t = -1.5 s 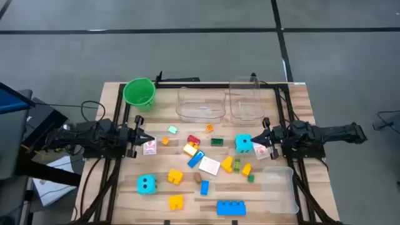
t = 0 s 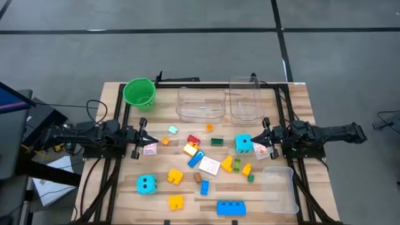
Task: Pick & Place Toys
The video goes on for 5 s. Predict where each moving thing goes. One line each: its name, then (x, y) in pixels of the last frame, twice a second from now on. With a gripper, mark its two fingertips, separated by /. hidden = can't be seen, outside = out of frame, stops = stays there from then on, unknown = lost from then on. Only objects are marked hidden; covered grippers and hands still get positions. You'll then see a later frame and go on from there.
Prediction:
robot's left gripper: (159, 142)/(159, 142) (160, 143)/(160, 143) (160, 137)/(160, 137) (154, 129)/(154, 129) (146, 113)/(147, 118) (141, 104)/(144, 121) (142, 103)/(146, 122) stops
robot's right gripper: (250, 140)/(250, 140) (250, 140)/(250, 140) (250, 140)/(250, 140) (257, 133)/(257, 133) (260, 132)/(259, 129) (251, 137)/(250, 122) (244, 153)/(243, 136) (242, 150)/(242, 135) stops

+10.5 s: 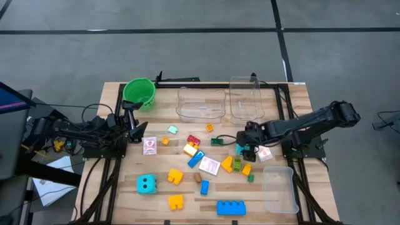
turquoise foam die: (244, 146) (245, 146) (245, 148) (244, 150) (243, 127) (241, 103) (242, 99) stops
robot's left gripper: (144, 103)/(148, 122) (144, 103)/(148, 122) (144, 103)/(148, 122) (144, 103)/(148, 122) (142, 103)/(147, 121) (142, 103)/(146, 122) (142, 103)/(146, 122) (144, 104)/(147, 123) (173, 119)/(173, 139) (163, 145)/(164, 166) (140, 171)/(145, 189)
robot's right gripper: (243, 152)/(244, 139) (244, 149)/(244, 143) (243, 150)/(244, 146) (244, 145)/(244, 145) (251, 106)/(251, 106) (250, 96)/(250, 96) (251, 94)/(251, 94) (249, 109)/(250, 107) (248, 135)/(250, 123) (252, 142)/(255, 129) (251, 143)/(253, 130)

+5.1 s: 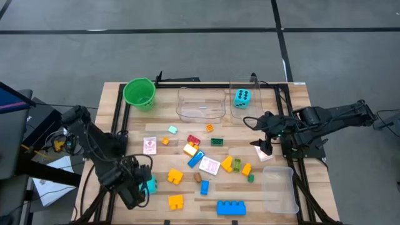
robot's left gripper: (140, 172)/(144, 191) (142, 172)/(146, 190) (146, 170)/(149, 189) (146, 175)/(150, 193) (140, 176)/(147, 191) (142, 183)/(147, 200) (150, 173)/(153, 189) (152, 153)/(154, 169) (151, 144)/(155, 160) (158, 153)/(163, 170) (140, 162)/(150, 179)

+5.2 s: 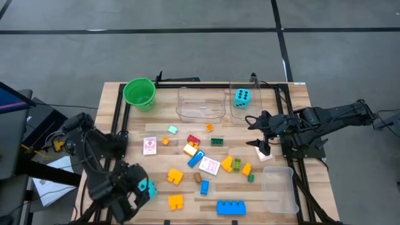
robot's left gripper: (137, 172)/(148, 187) (133, 173)/(146, 185) (136, 176)/(147, 191) (133, 180)/(142, 195) (141, 178)/(149, 194) (139, 180)/(147, 197) (140, 177)/(149, 193) (139, 177)/(147, 193) (141, 182)/(147, 199) (139, 181)/(146, 198) (137, 184)/(143, 200)
robot's right gripper: (246, 143)/(248, 129) (244, 141)/(246, 128) (242, 140)/(245, 129) (235, 154)/(238, 142) (234, 162)/(235, 150) stops

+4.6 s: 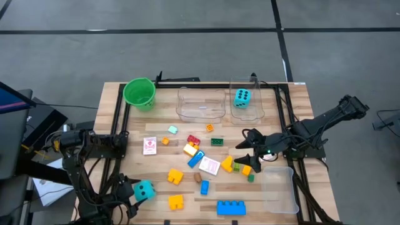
turquoise foam die: (144, 191) (143, 192) (141, 191) (143, 197) (151, 188) (164, 170) (196, 122) (227, 100) (246, 94) (245, 100) (243, 105)
robot's left gripper: (139, 181)/(145, 198) (137, 183)/(143, 200) (135, 184)/(141, 200) (139, 189)/(143, 206) (143, 185)/(149, 201) (161, 163)/(168, 178) (199, 114)/(205, 130) (224, 95)/(228, 109) (242, 90)/(247, 102) (243, 96)/(248, 109) (244, 99)/(248, 113)
robot's right gripper: (234, 161)/(236, 148) (235, 161)/(236, 148) (235, 161)/(236, 148) (235, 161)/(236, 148) (235, 162)/(236, 149) (235, 161)/(235, 148) (235, 152)/(238, 138) (249, 134)/(252, 121) (256, 120)/(262, 108) (256, 111)/(265, 100) (253, 110)/(263, 100)

